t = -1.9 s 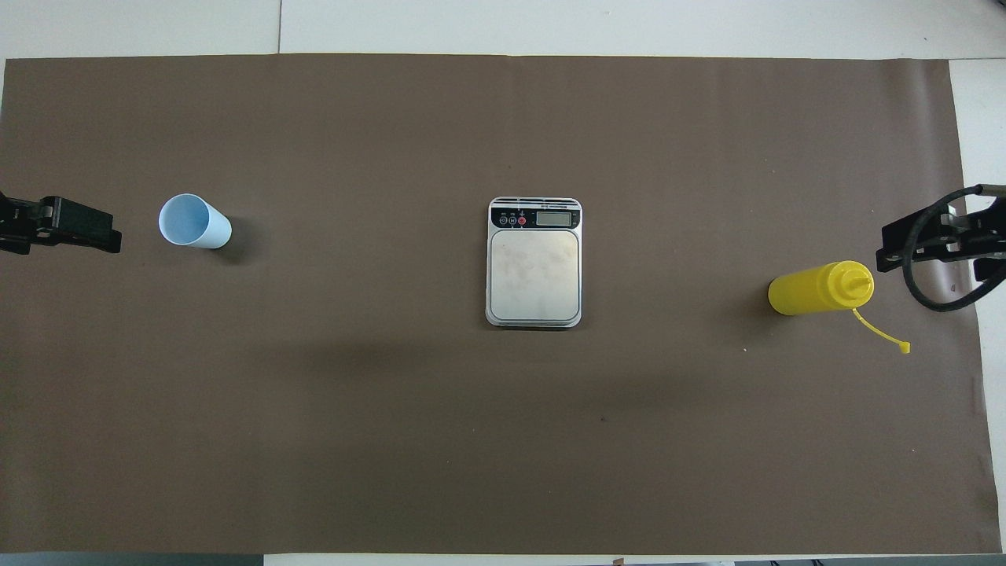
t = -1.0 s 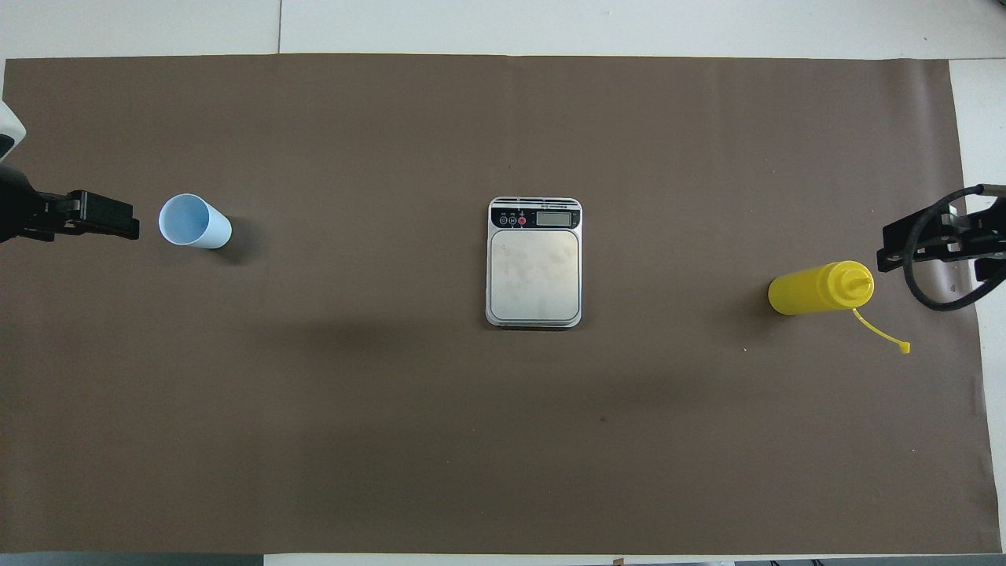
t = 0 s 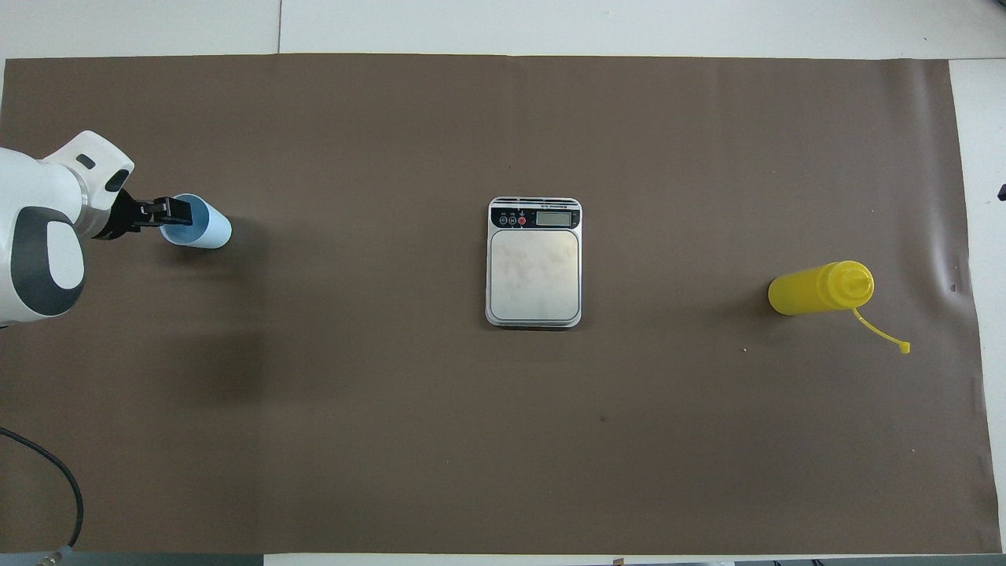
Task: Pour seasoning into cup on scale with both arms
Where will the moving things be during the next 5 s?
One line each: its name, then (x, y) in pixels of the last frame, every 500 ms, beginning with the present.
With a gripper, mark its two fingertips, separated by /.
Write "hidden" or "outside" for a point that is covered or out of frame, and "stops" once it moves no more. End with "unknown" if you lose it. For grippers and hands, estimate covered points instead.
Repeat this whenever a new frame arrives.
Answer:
light blue cup: (193, 222) (189, 222) (237, 212) (417, 235) (518, 247) (525, 250) stops
yellow squeeze bottle: (820, 289) (820, 289) (820, 289) (820, 289) (820, 289) (820, 289) (816, 283) (780, 259) (703, 222) (650, 234) (617, 229)
robot's left gripper: (184, 216)/(133, 224) (168, 225)/(166, 225) (227, 217)/(225, 218) (400, 241)/(398, 242) (498, 252)/(495, 253) (512, 259)/(500, 264) (491, 235)/(430, 257) (369, 241)/(303, 256) (231, 235)/(158, 243) (140, 236)/(56, 238) (121, 252)/(37, 252)
robot's right gripper: outside outside (963, 281)/(951, 218) (893, 306)/(887, 247) (842, 314)/(837, 256) (823, 317)/(818, 259) (796, 305)/(795, 267) (767, 281)/(766, 244) (700, 250)/(700, 217) (664, 259)/(662, 226) (652, 245)/(645, 211)

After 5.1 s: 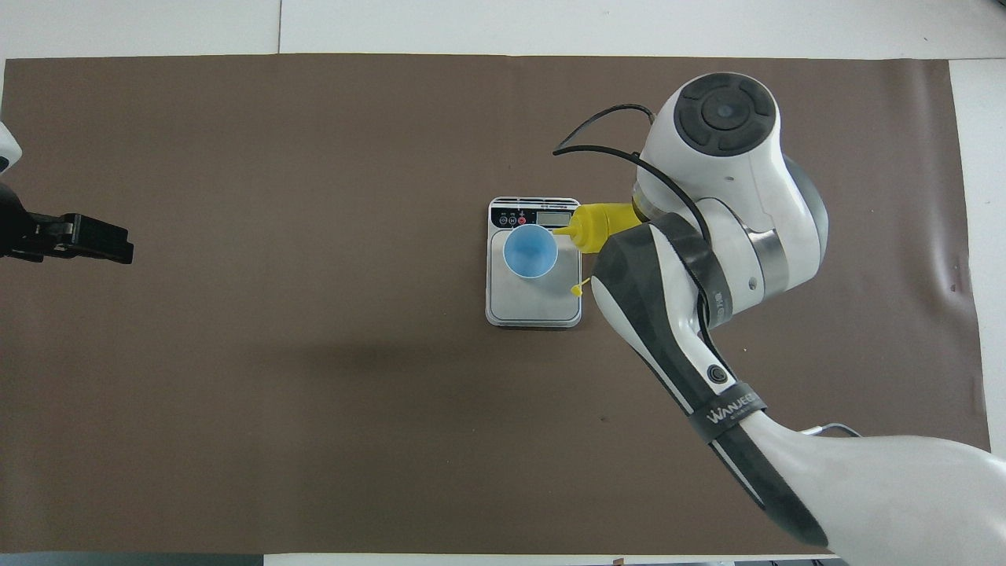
yellow squeeze bottle: (613, 228) (613, 215) (640, 204) (636, 203) (690, 179) (858, 190) (850, 283) (828, 297) (825, 296) (831, 294) (834, 294)
robot's right gripper: (653, 241)/(646, 207) (651, 226)/(640, 195) (659, 225)/(647, 194) (658, 228)/(647, 196) (722, 208)/(719, 171) (839, 223)/(838, 186) (825, 302)/(829, 268) (802, 313)/(808, 281) (800, 311)/(806, 280) (807, 309)/(814, 278) (810, 316)/(822, 271)

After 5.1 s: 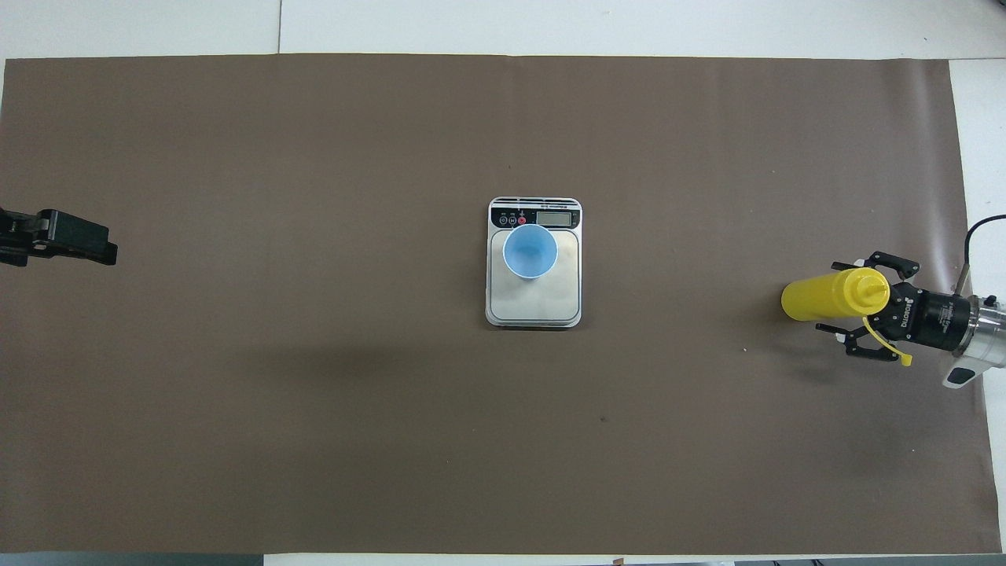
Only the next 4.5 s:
robot's right gripper: (815, 321)/(830, 266) (880, 328)/(890, 267) (987, 306)/(984, 237) (974, 258)/(934, 188) (945, 258)/(877, 199) (937, 272)/(855, 229) (968, 256)/(881, 228) (970, 256)/(881, 231) (975, 264)/(884, 250) (1003, 261)/(914, 255)

